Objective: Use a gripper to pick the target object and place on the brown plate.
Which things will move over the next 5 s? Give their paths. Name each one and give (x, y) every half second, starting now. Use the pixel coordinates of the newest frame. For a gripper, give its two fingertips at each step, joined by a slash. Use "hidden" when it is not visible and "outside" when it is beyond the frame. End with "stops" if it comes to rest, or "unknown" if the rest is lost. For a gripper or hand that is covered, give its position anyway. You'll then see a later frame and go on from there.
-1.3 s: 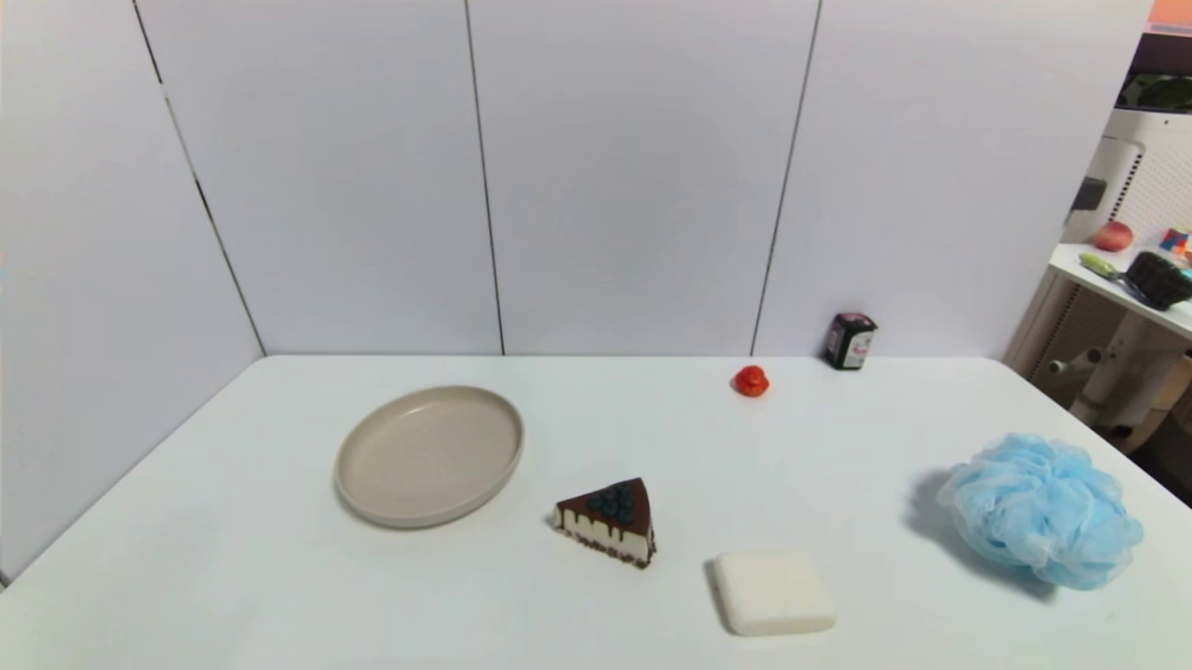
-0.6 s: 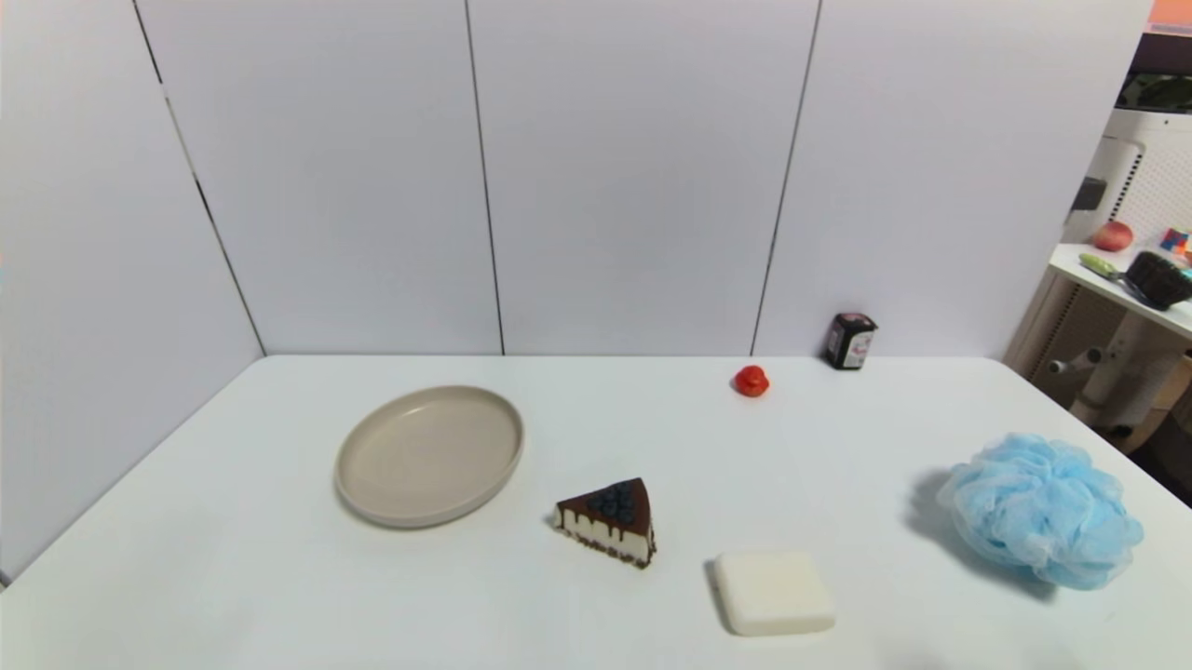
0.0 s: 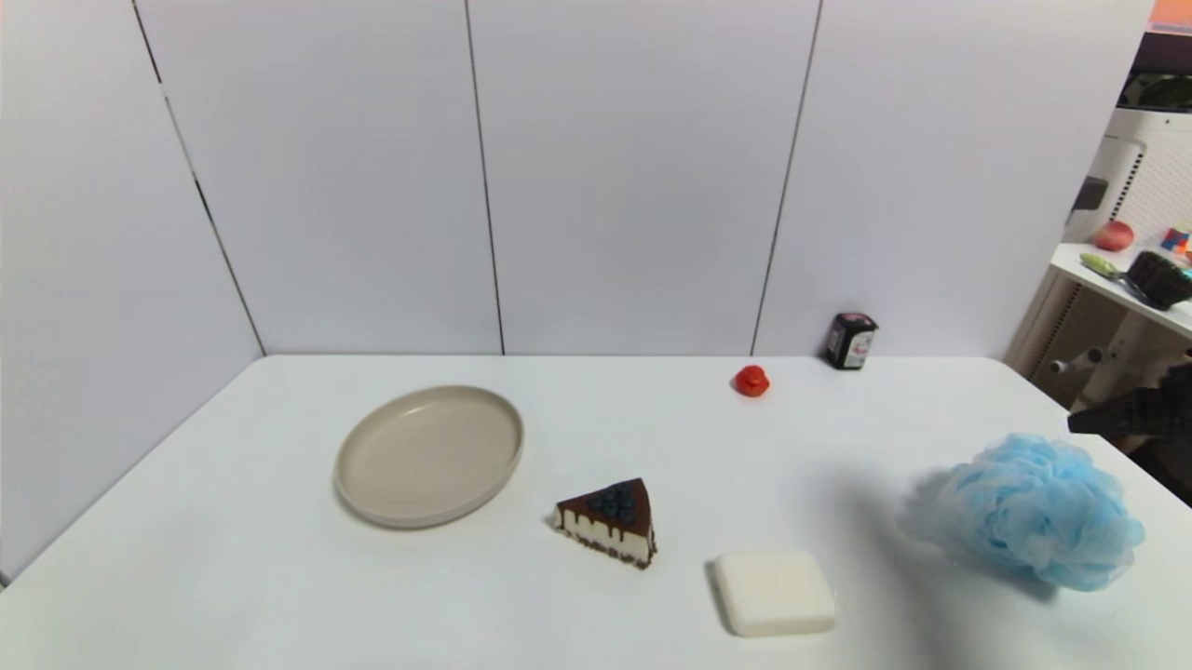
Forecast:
blue bath pouf: (1041, 510) (1041, 510) (1041, 514) (1027, 489) (1012, 464) (982, 432) (726, 332) (530, 330) (459, 378) (420, 409) (416, 424)
black robot gripper: (1069, 423)/(1076, 423) (1024, 449)/(1129, 464) (978, 469)/(1114, 495) (972, 444)/(1066, 463) (966, 420)/(1019, 430) (945, 388)/(957, 391) (691, 297)/(700, 292) (502, 298)/(512, 293) (437, 341)/(457, 328) (407, 351)/(454, 321) (465, 335)/(494, 316)

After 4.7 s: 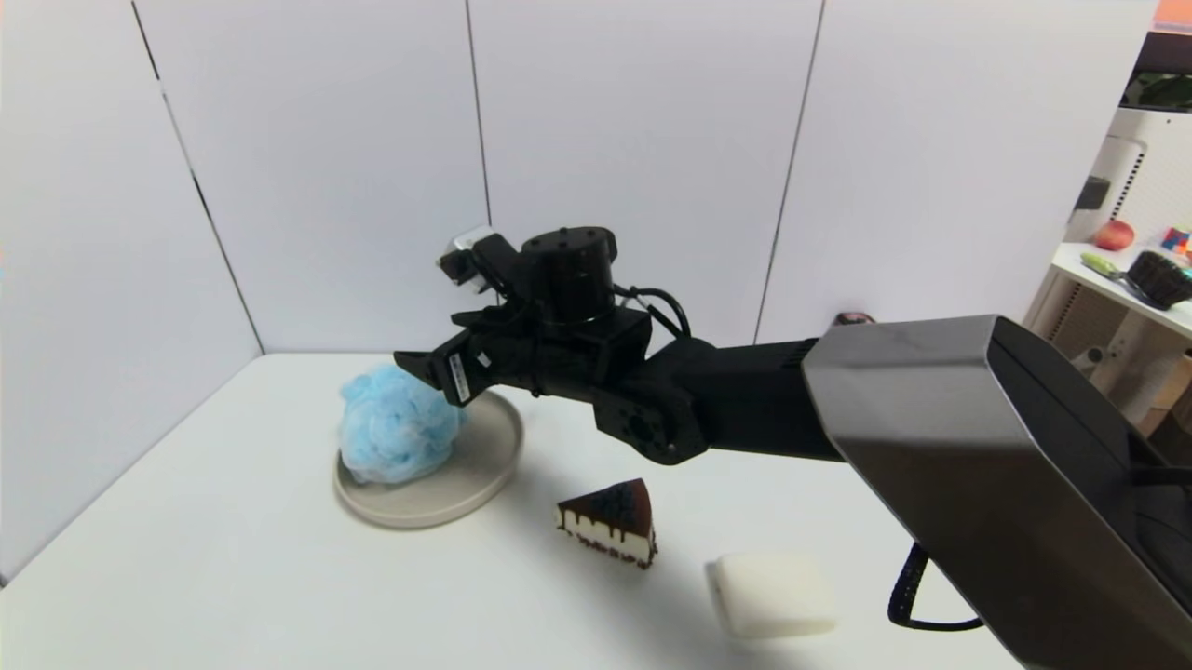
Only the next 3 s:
blue bath pouf: (402, 424) (426, 424) stops
black robot gripper: (393, 356)/(453, 318) (545, 325)/(550, 320) (910, 418)/(914, 412) (1179, 594)/(1183, 586) outside outside outside

